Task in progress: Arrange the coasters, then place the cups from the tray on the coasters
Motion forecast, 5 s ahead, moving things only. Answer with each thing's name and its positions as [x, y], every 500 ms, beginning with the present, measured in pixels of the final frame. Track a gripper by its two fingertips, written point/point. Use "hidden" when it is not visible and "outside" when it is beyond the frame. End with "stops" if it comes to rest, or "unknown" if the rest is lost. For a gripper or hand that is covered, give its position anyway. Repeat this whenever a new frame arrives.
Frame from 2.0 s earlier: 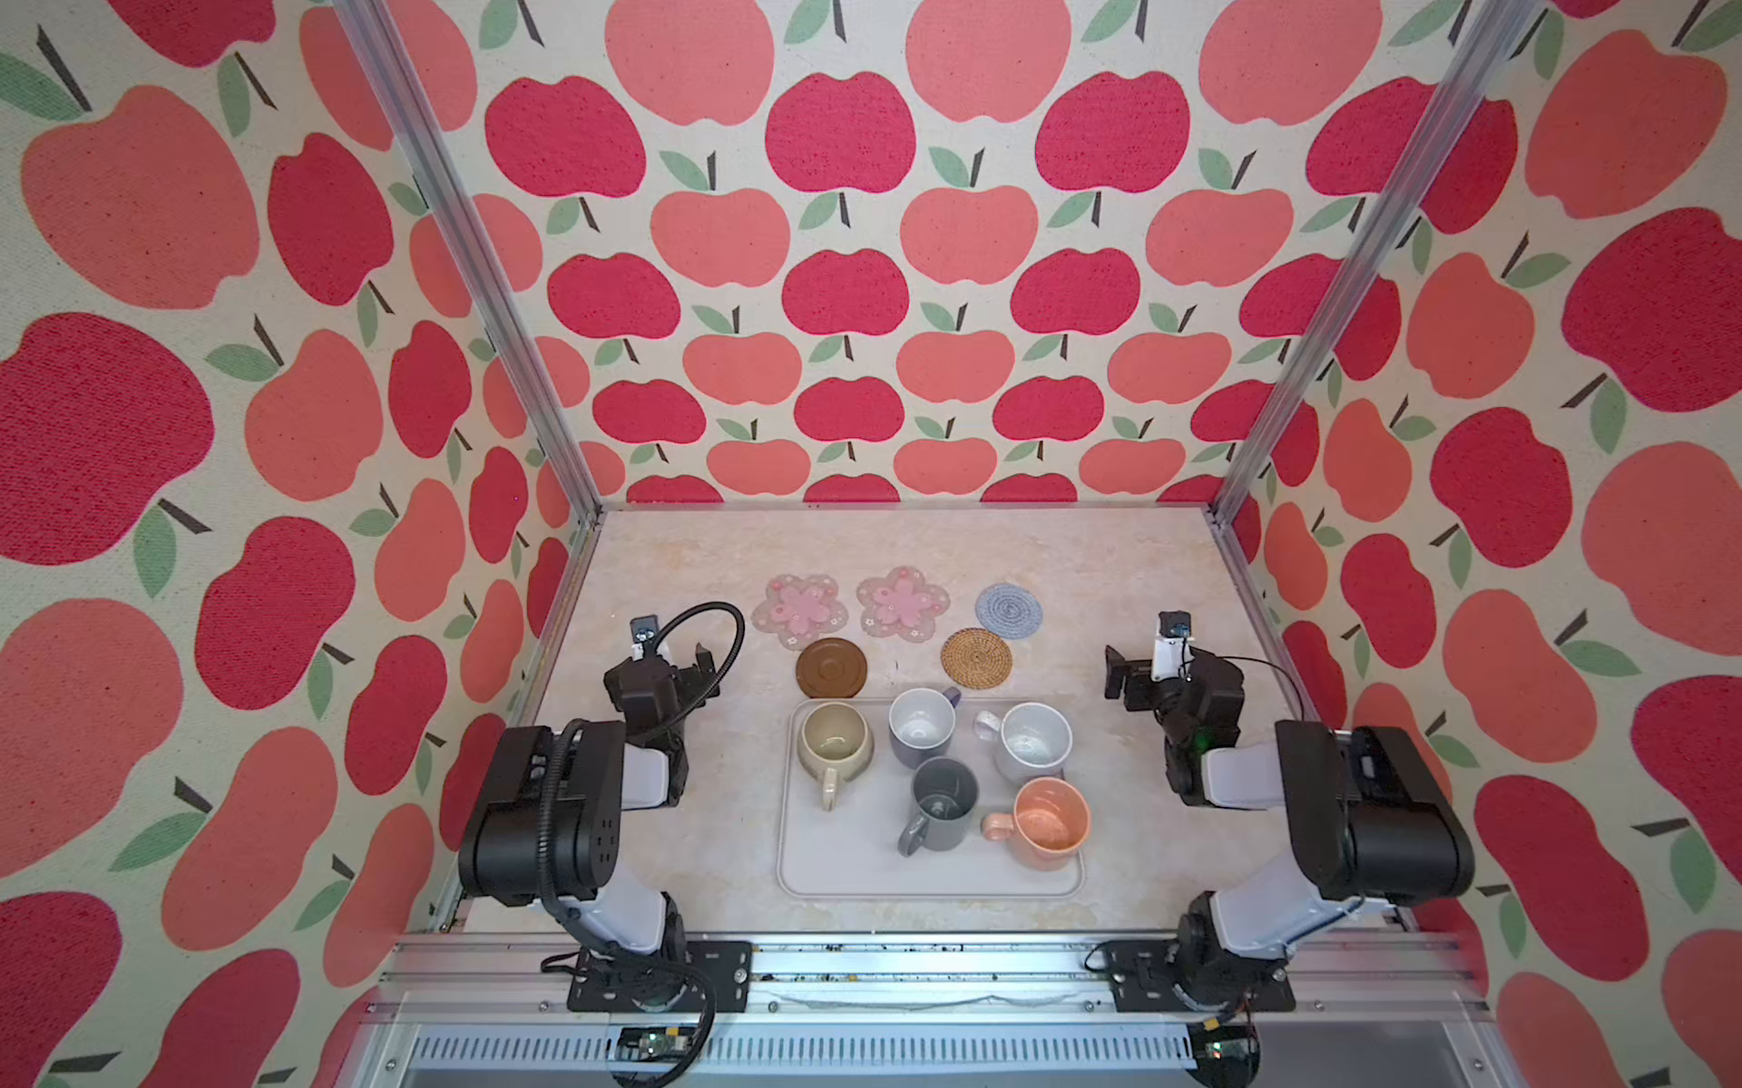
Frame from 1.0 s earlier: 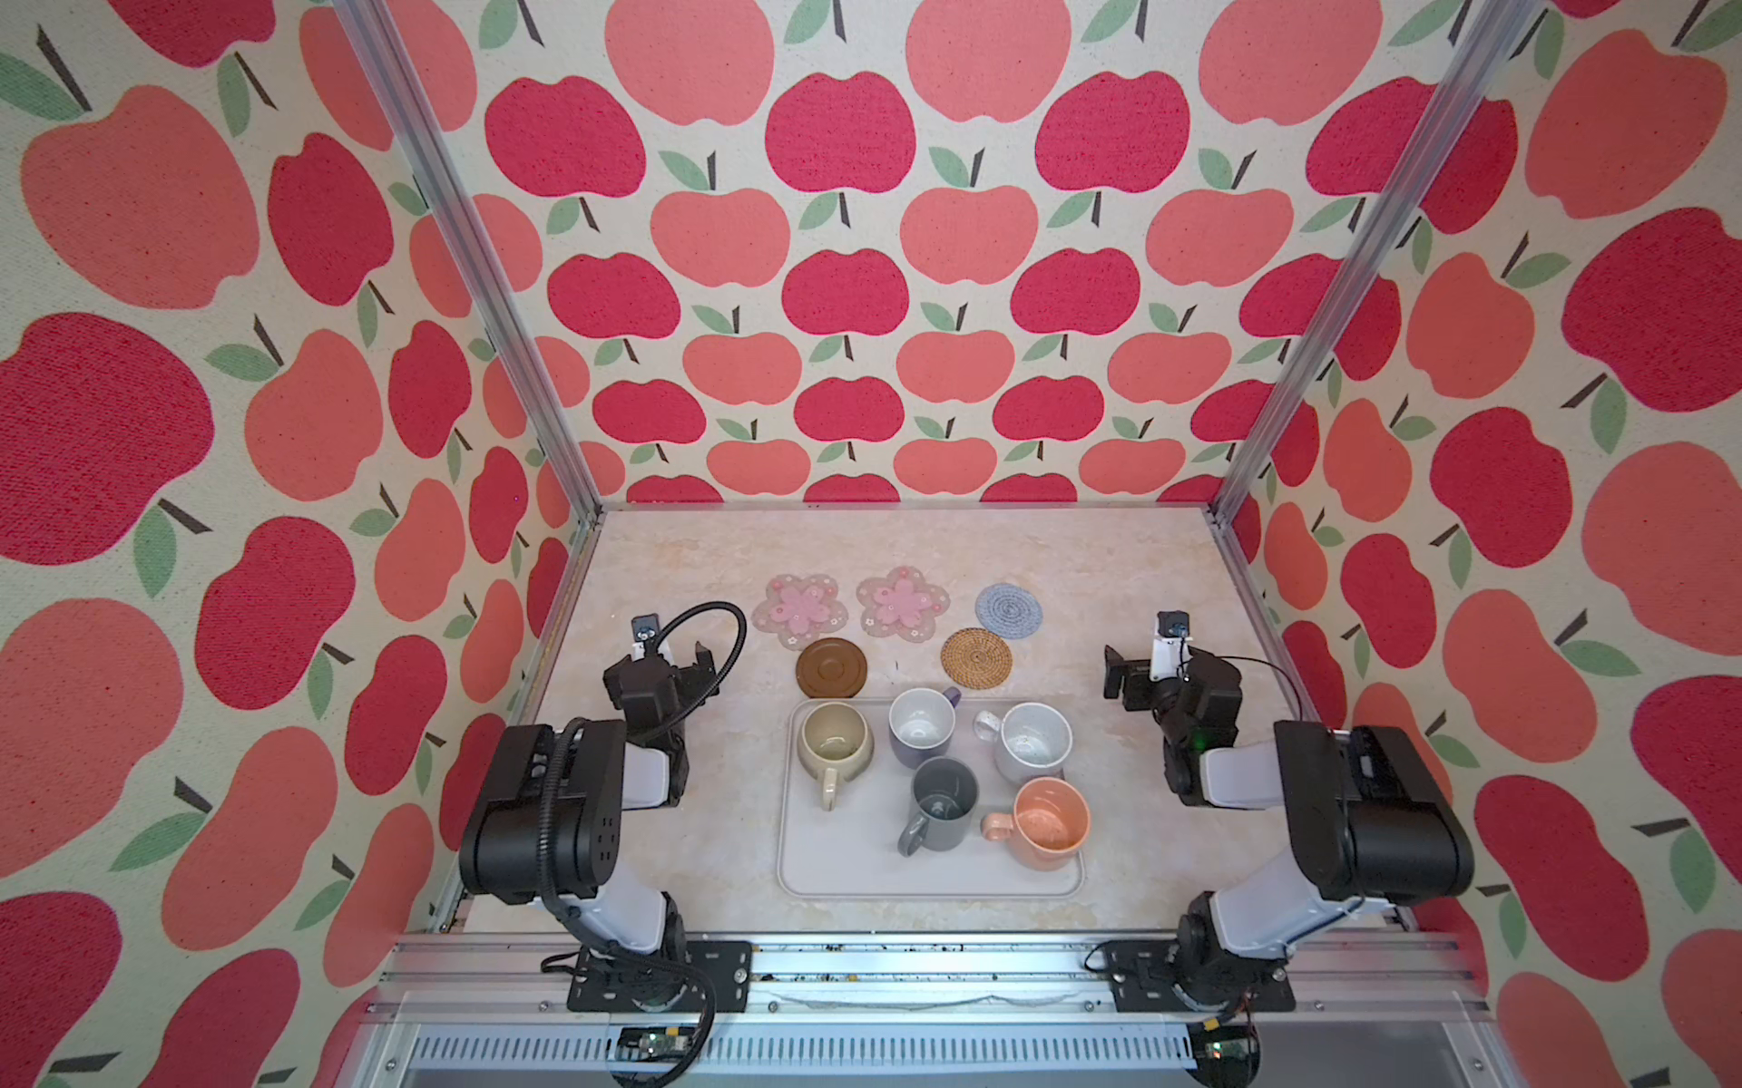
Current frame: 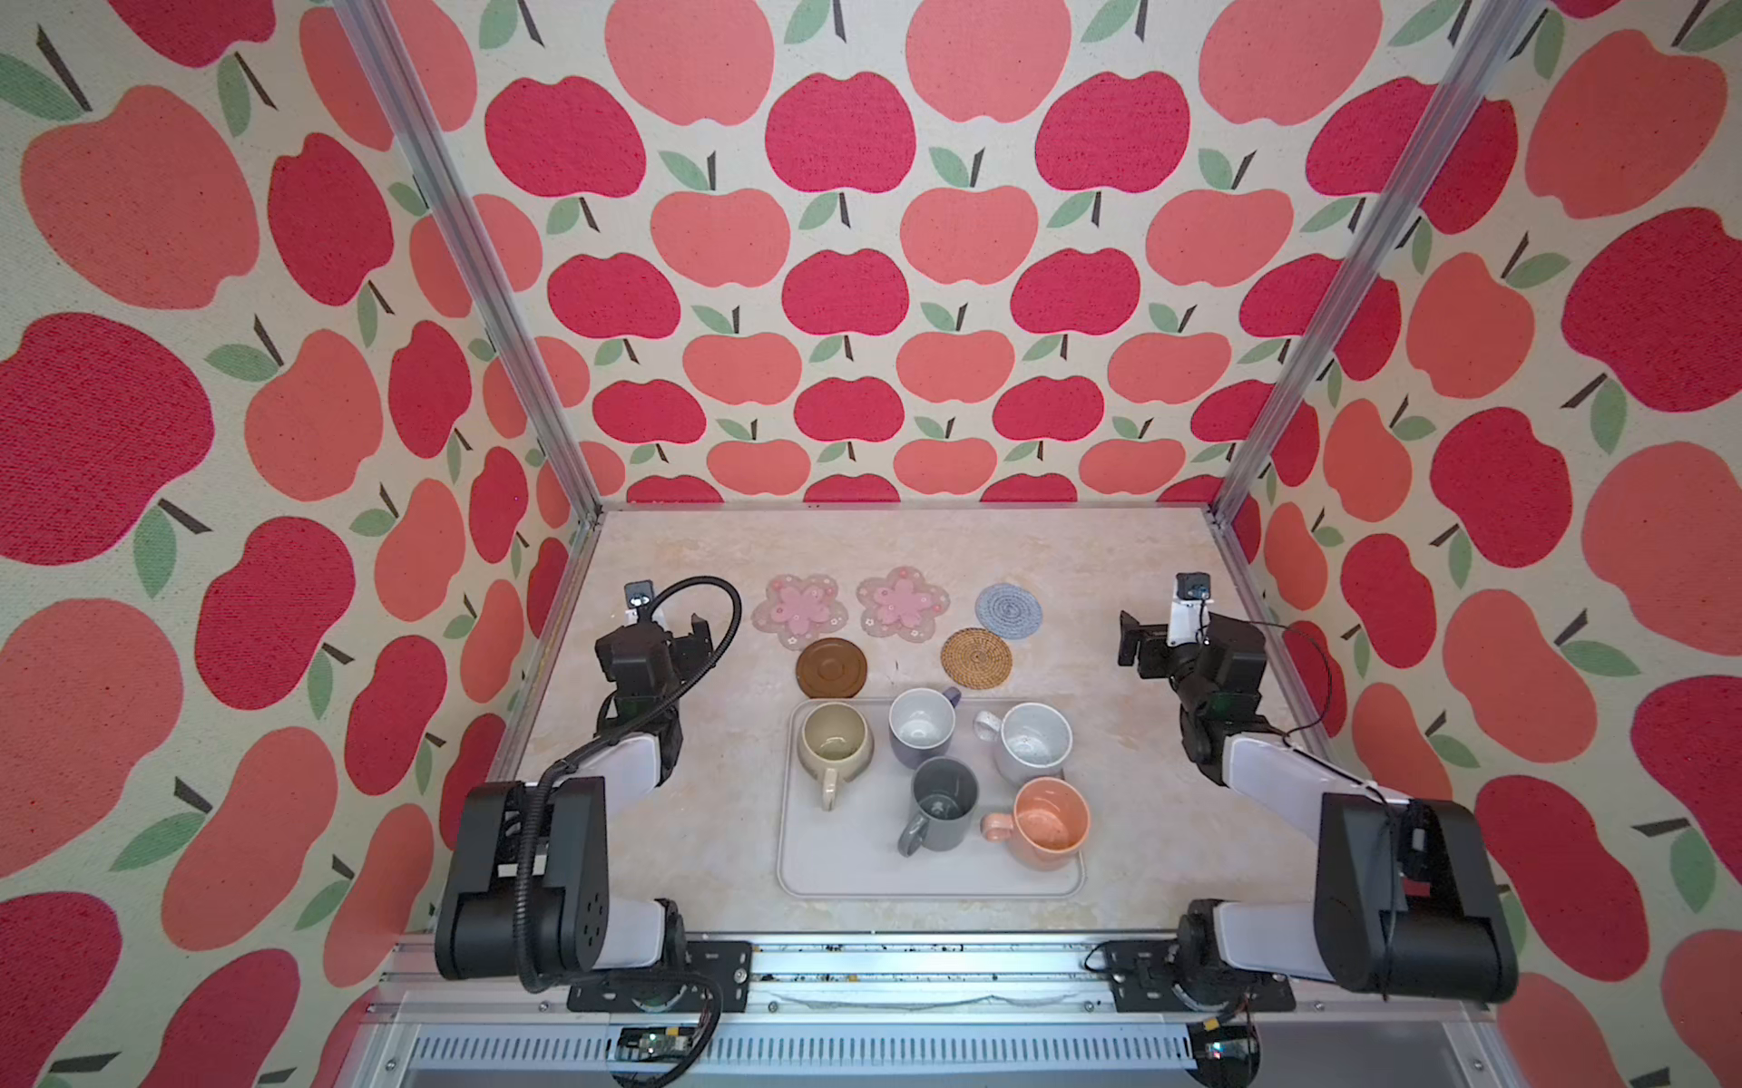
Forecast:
pink flower coaster: [797, 609] [797, 609] [797, 609] [797, 609] [797, 609] [797, 609] [799, 609] [796, 610] [781, 615] [757, 625] [733, 637]
left gripper: [618, 626]/[700, 617] [625, 555]/[706, 550] [659, 561]/[720, 560] [704, 609]/[742, 602] [739, 645]/[764, 623] [751, 648]/[776, 626] [755, 643]/[780, 622] [755, 643]/[779, 620] [742, 647]/[767, 622] [714, 656]/[739, 629] [689, 665]/[714, 636]
right gripper: [1119, 661]/[1121, 615] [1111, 597]/[1113, 549] [995, 582]/[983, 542] [895, 588]/[880, 556] [855, 597]/[846, 574] [841, 606]/[830, 589] [844, 609]/[833, 593] [839, 612]/[828, 596] [819, 619]/[808, 605] [793, 630]/[782, 619] [770, 645]/[759, 634]

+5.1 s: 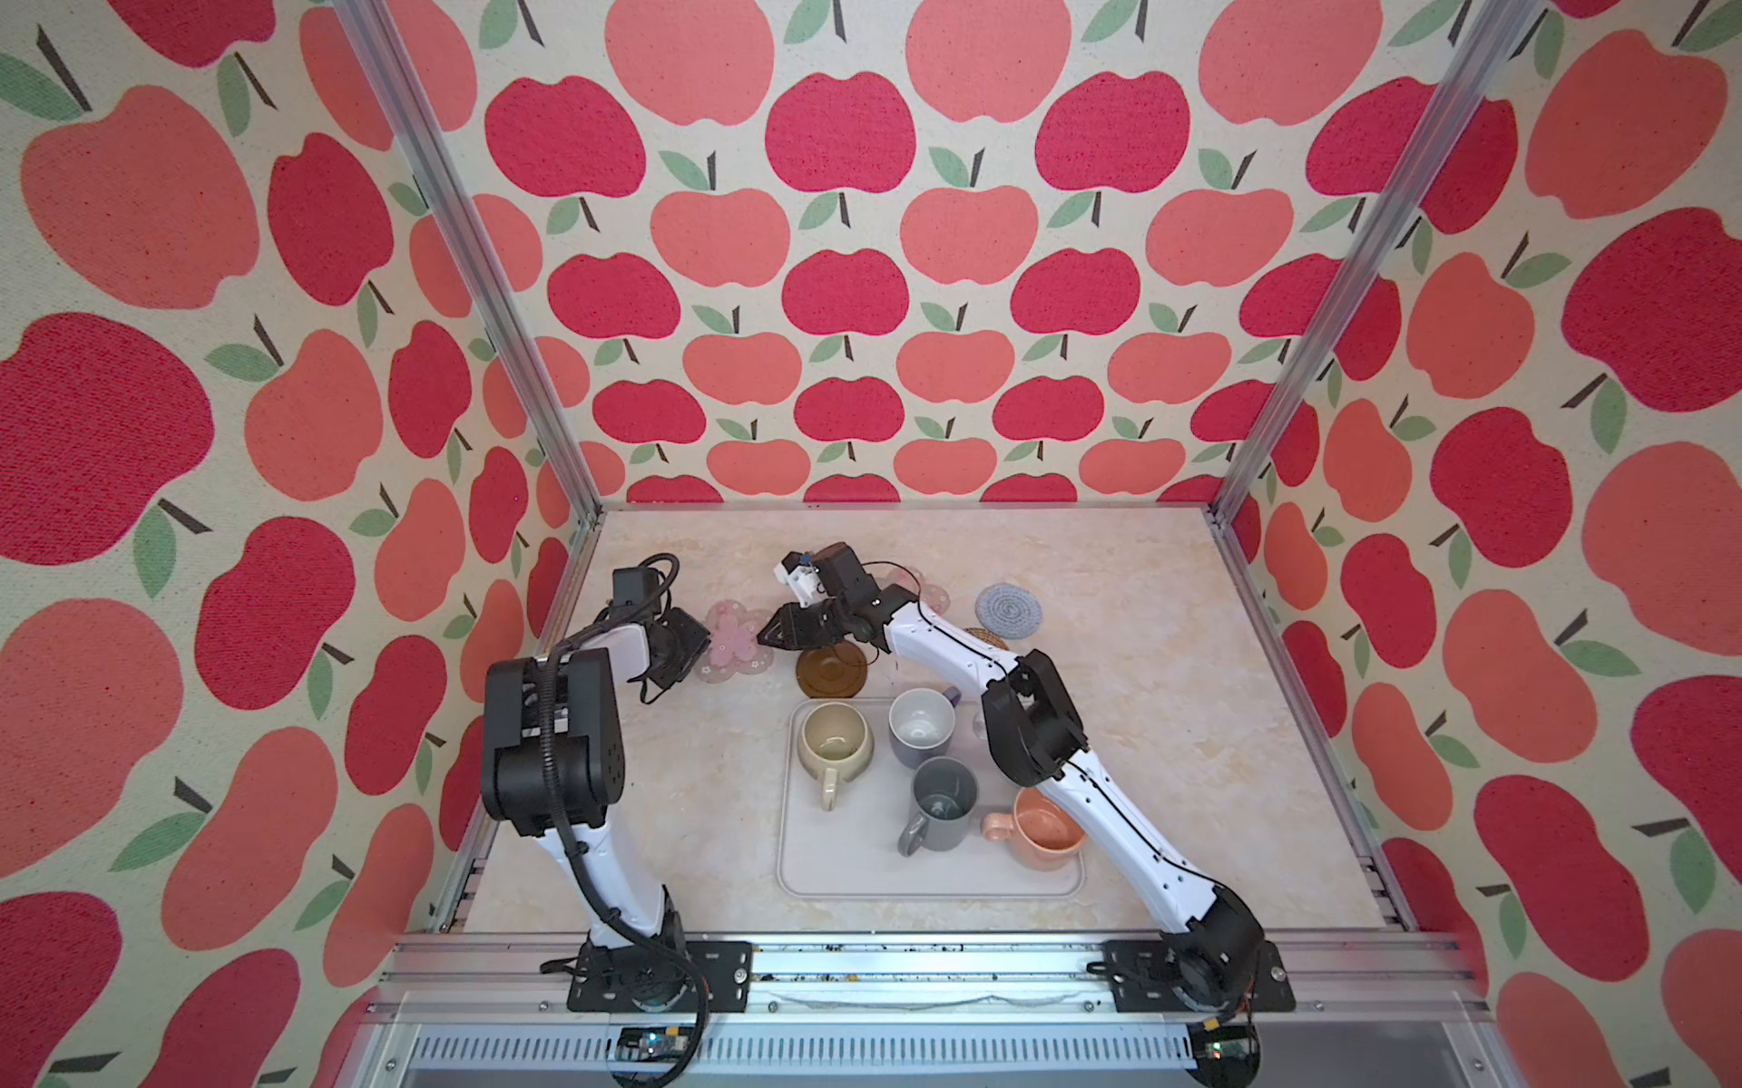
left gripper: [686, 666]/[710, 636] [670, 669]/[695, 637] [661, 656]/[686, 628] [701, 647]/[729, 621] [704, 677]/[737, 647] [708, 707]/[746, 672] [708, 691]/[744, 656] [712, 680]/[747, 645] [717, 669]/[753, 636] [729, 652]/[766, 620] [737, 642]/[772, 611]
right gripper: [768, 647]/[757, 636] [754, 658]/[744, 650] [757, 658]/[746, 650] [815, 607]/[804, 595] [862, 607]/[850, 593] [909, 607]/[896, 590] [918, 609]/[905, 593] [922, 610]/[908, 594] stops

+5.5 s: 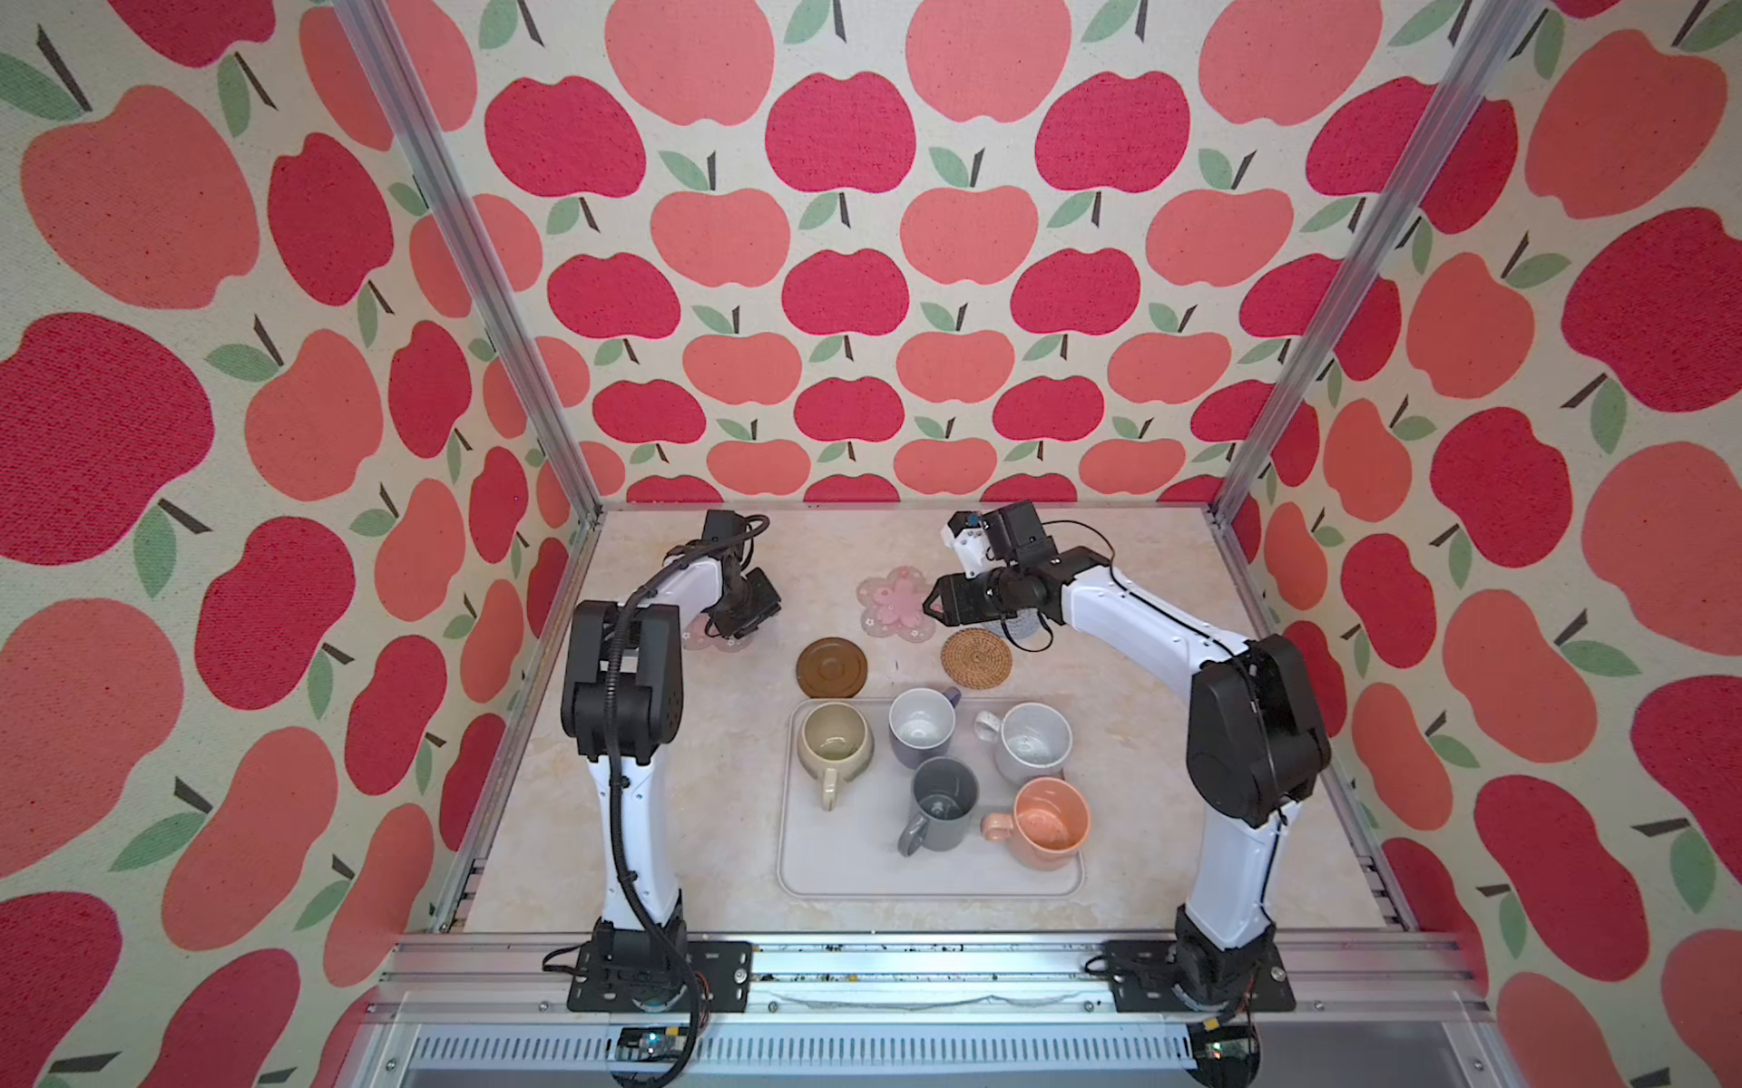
dark brown round coaster: [830, 666] [830, 666] [830, 666] [829, 666] [823, 662] [816, 640] [813, 621] stops
left gripper: [746, 631]/[778, 601] [749, 645]/[782, 615] [760, 670]/[792, 643] [774, 677]/[803, 650] [777, 671]/[804, 644] [770, 651]/[797, 622] [770, 627]/[797, 599] [770, 616]/[797, 590] [766, 609]/[794, 586] [750, 620]/[782, 598] [731, 638]/[767, 615]
right gripper: [934, 620]/[923, 604] [909, 633]/[897, 619] [875, 655]/[864, 644] [867, 670]/[856, 659] [850, 667]/[839, 657] [842, 643]/[831, 635] [838, 628]/[827, 619] [845, 617]/[834, 607] [900, 604]/[890, 592] [982, 596]/[971, 582] [1006, 603]/[996, 590]

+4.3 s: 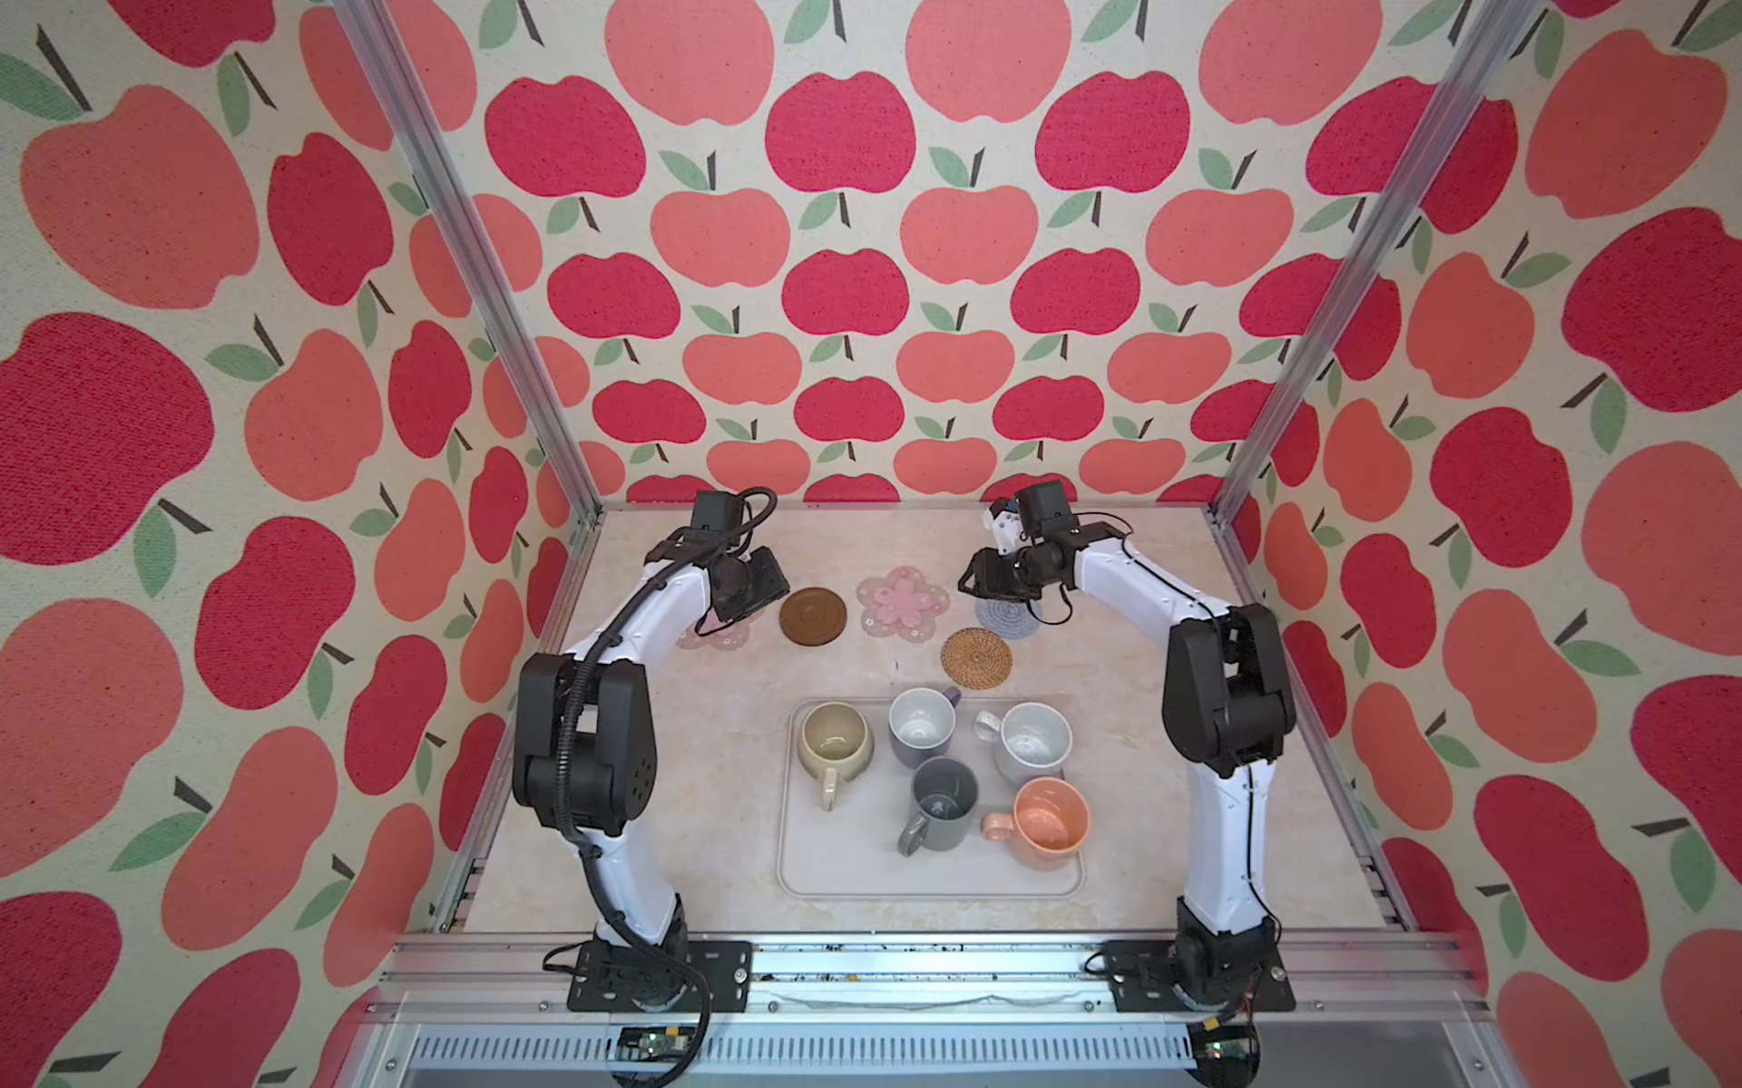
blue round coaster: [1007, 609] [1007, 609] [1011, 611] [1037, 627] [1076, 668] [1097, 702] stops
tan woven coaster: [977, 658] [977, 658] [977, 658] [977, 658] [977, 658] [977, 658] [977, 658] [977, 658] [992, 654] [1011, 649] [1050, 657]
left gripper: [759, 609]/[789, 588] [735, 636]/[770, 615] [726, 640]/[763, 615] [718, 645]/[756, 618] [716, 647]/[754, 620] [716, 647]/[754, 621] [713, 649]/[751, 624] [700, 657]/[738, 630] [690, 662]/[728, 634] stops
right gripper: [969, 596]/[958, 582] [1002, 596]/[991, 582] [1013, 614]/[1004, 601] [1040, 639]/[1032, 624] [1075, 680]/[1067, 664] [1093, 706]/[1085, 690] [1062, 657]/[1054, 641] [985, 649]/[974, 635] [983, 646]/[972, 632] [1000, 645]/[989, 629] [1036, 652]/[1025, 635]

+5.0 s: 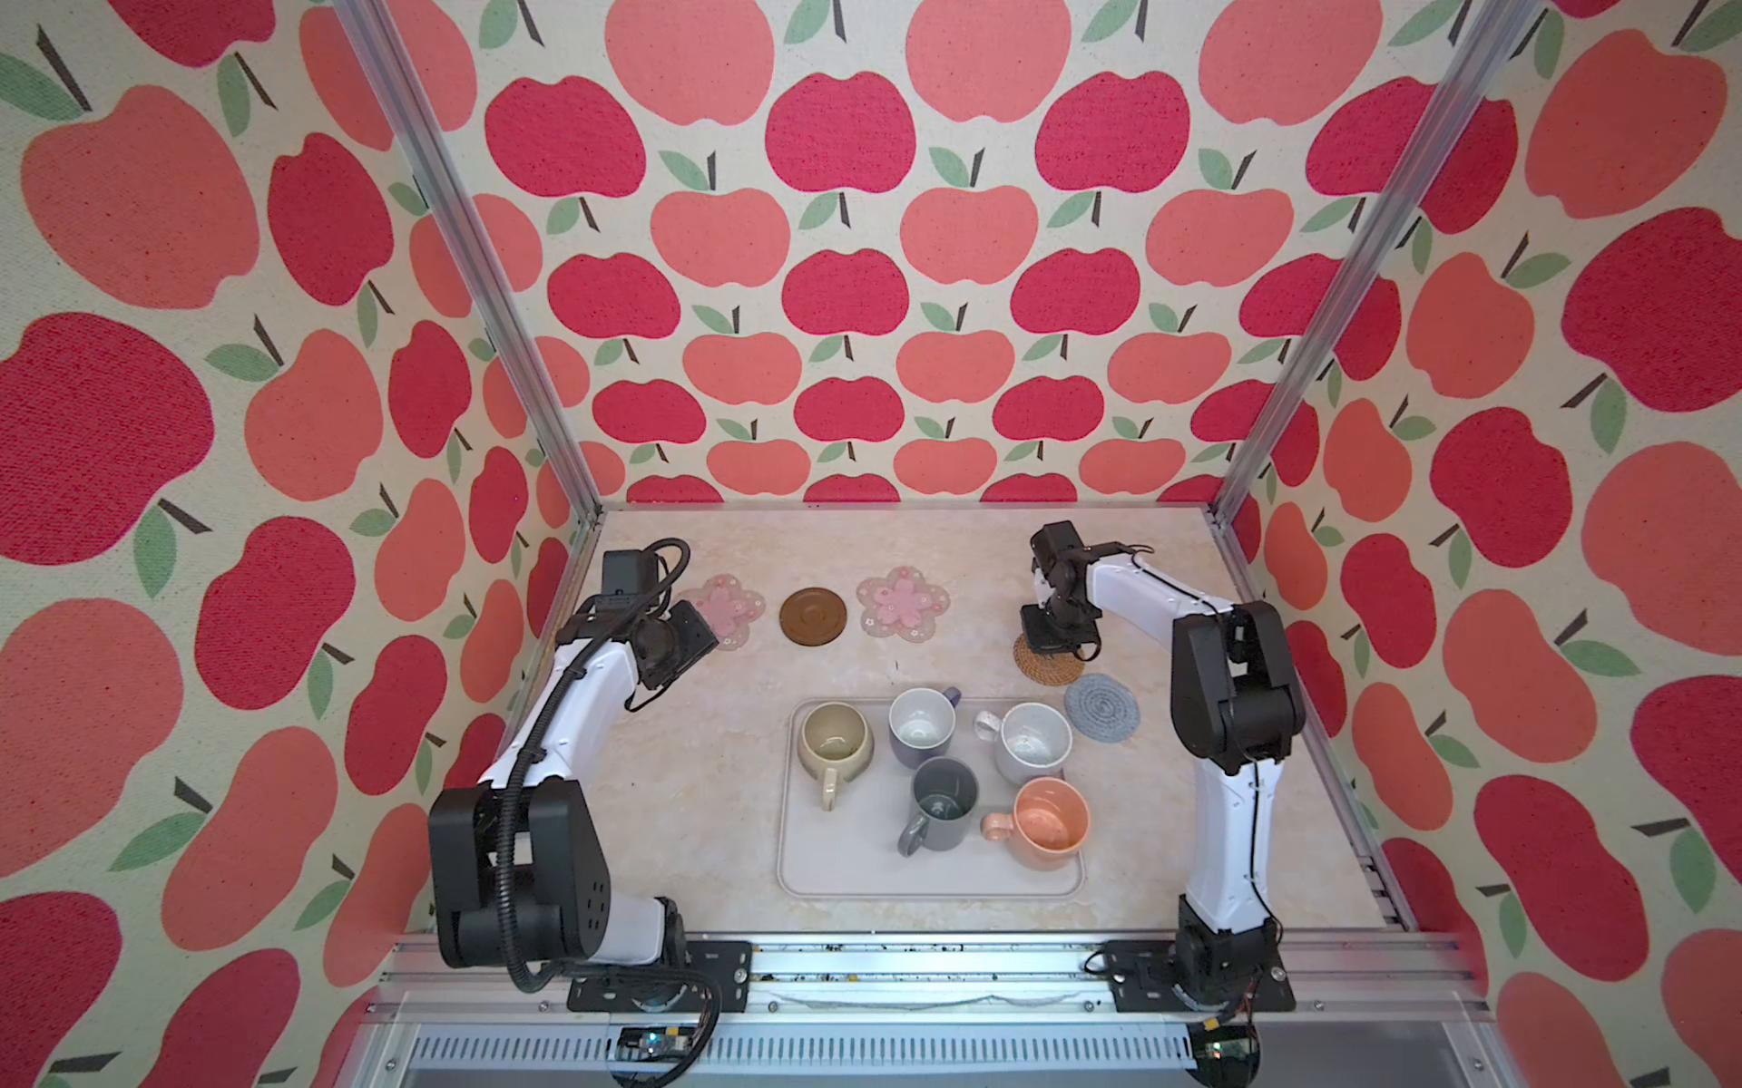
blue round coaster: [1102, 707] [1129, 736] stops
tan woven coaster: [1048, 656] [1072, 680] stops
pink flower coaster: [901, 604] [901, 604] [901, 604] [901, 604] [901, 604] [901, 604] [901, 604] [901, 604] [901, 604] [919, 602] [951, 601]
left gripper: [678, 669]/[716, 639] [685, 669]/[723, 642] [735, 625]/[773, 600] [783, 597]/[817, 575] [807, 591]/[840, 571] [839, 595]/[872, 578] [846, 598]/[879, 582] [846, 601]/[879, 585] [849, 603]/[881, 587] [872, 608]/[904, 590] [907, 609]/[938, 592]
right gripper: [1034, 650]/[1023, 634] [1058, 674]/[1050, 655] [1053, 660]/[1044, 641] [1022, 632]/[1014, 617] [993, 621]/[983, 610] [973, 622]/[962, 611] [963, 623]/[952, 612] [958, 623]/[947, 612] [954, 630]/[943, 621] [953, 631]/[942, 621] [977, 631]/[966, 620]

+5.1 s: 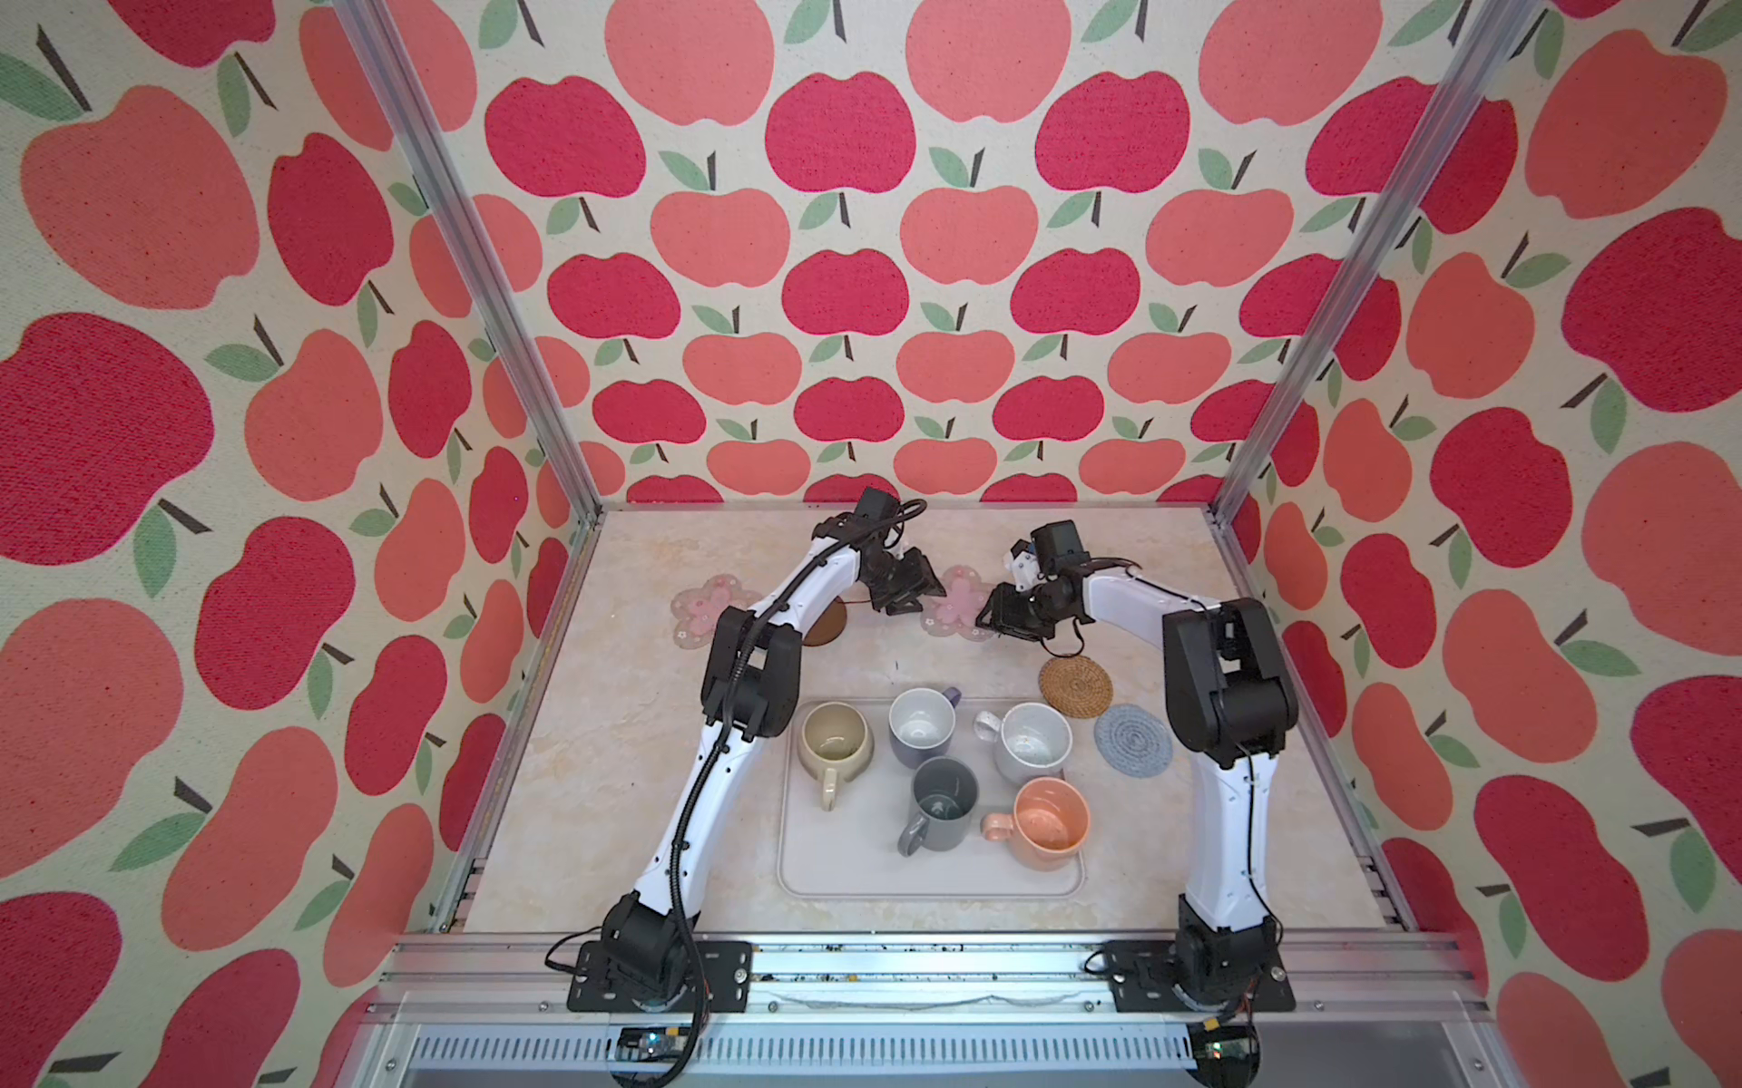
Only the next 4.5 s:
pink flower coaster: [961, 601] [1004, 607] [1018, 609] [1018, 609] [1018, 609] [1019, 609] [1020, 609] [1032, 603] stops
left gripper: [917, 609]/[947, 593] [961, 612]/[988, 596] [972, 615]/[996, 598] [863, 558]/[887, 539] [806, 585]/[830, 563] [798, 590]/[824, 568] [791, 596]/[817, 574] [787, 598]/[814, 577] [813, 601]/[840, 580] [902, 610]/[927, 593]
right gripper: [985, 631]/[974, 620] [1026, 639]/[1018, 628] [1048, 642]/[1040, 631] [1021, 615]/[1010, 601] [969, 623]/[961, 604] [973, 625]/[965, 606] [978, 627]/[969, 608] [997, 626]/[988, 607] [1031, 624]/[1023, 605] [1079, 607]/[1071, 590]

